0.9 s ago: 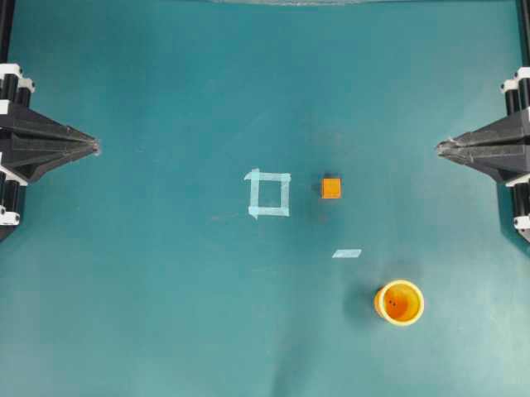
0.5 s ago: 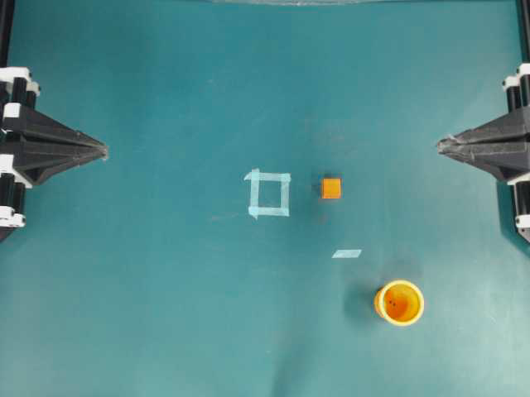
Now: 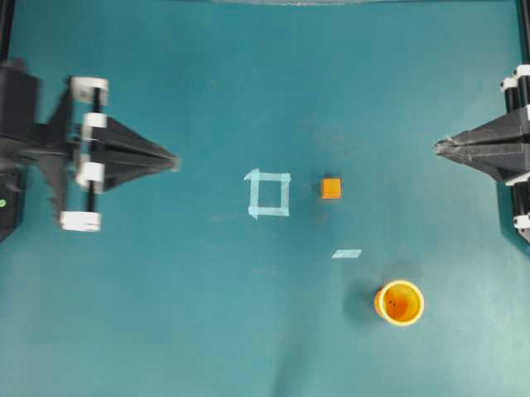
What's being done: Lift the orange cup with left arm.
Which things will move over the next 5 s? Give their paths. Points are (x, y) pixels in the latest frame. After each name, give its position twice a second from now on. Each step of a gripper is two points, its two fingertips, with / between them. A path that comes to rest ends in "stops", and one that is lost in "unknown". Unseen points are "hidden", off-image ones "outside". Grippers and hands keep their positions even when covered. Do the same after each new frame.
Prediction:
robot's left gripper: (176, 157)/(176, 165) (278, 194)/(273, 237) (314, 220)/(305, 279) (349, 246)/(341, 301) (361, 260)/(356, 313) (375, 280)/(369, 333) (390, 282)/(384, 335) (400, 284)/(395, 337) (412, 285)/(407, 338) (412, 290)/(408, 334) (413, 290)/(408, 334)
robot's right gripper: (440, 162)/(438, 140) (438, 164)/(436, 142) (437, 164)/(435, 142) (437, 165)/(435, 142) (435, 165)/(434, 143) (434, 166)/(432, 144) (430, 167)/(428, 146) (429, 168)/(427, 146) stops

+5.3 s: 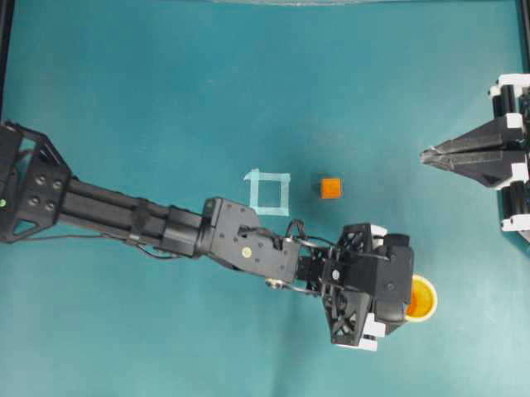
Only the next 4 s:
orange cup: (412, 299) (423, 294) (429, 286) (440, 281) (446, 282) stops
robot's left gripper: (418, 281)/(414, 326) (428, 274)/(421, 323) (433, 264)/(426, 315) (447, 259)/(438, 314) (453, 259)/(444, 315) stops

